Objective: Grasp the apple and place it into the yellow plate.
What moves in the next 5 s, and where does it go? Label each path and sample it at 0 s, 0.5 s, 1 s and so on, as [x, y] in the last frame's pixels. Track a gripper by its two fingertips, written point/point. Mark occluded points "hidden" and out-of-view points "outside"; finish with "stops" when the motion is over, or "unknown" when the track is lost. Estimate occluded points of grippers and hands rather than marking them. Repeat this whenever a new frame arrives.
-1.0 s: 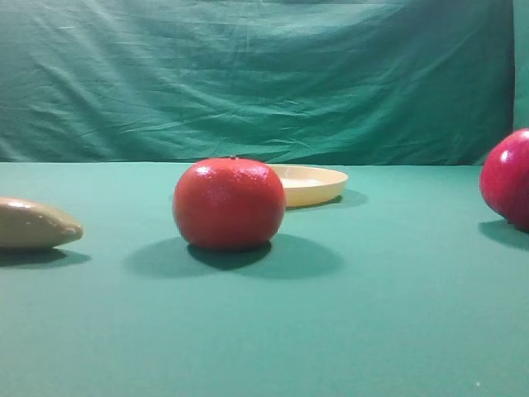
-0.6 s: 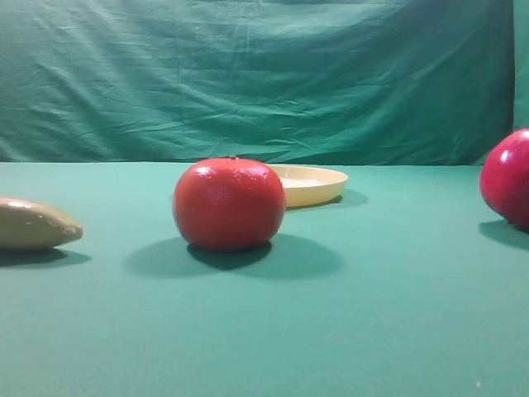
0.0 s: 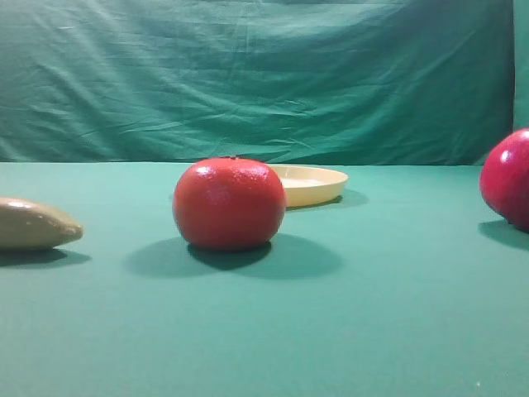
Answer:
red apple: [527, 179] [527, 179] [527, 179] [527, 179] [527, 179] [527, 179] [527, 179] [525, 180] [512, 166] [459, 96] [377, 120]
black robot gripper: outside outside outside outside outside outside outside outside [476, 190]/[522, 178] [424, 117]/[481, 108] [346, 125]/[404, 117]

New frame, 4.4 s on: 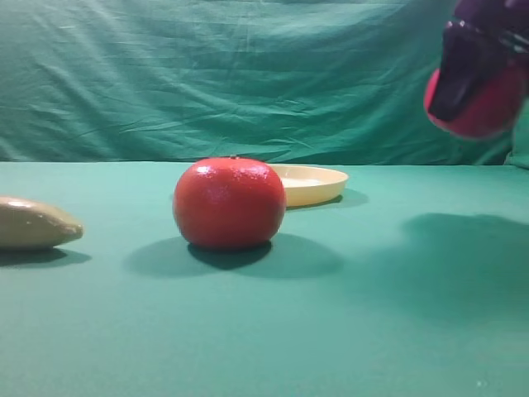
red apple: [475, 91] [394, 115] [312, 139] [239, 154] [227, 154] [218, 155] stops
black robot gripper: [440, 116]/[497, 106] [362, 124]/[419, 115] [284, 131]/[342, 124] [246, 91]/[303, 90] outside outside outside outside outside outside outside

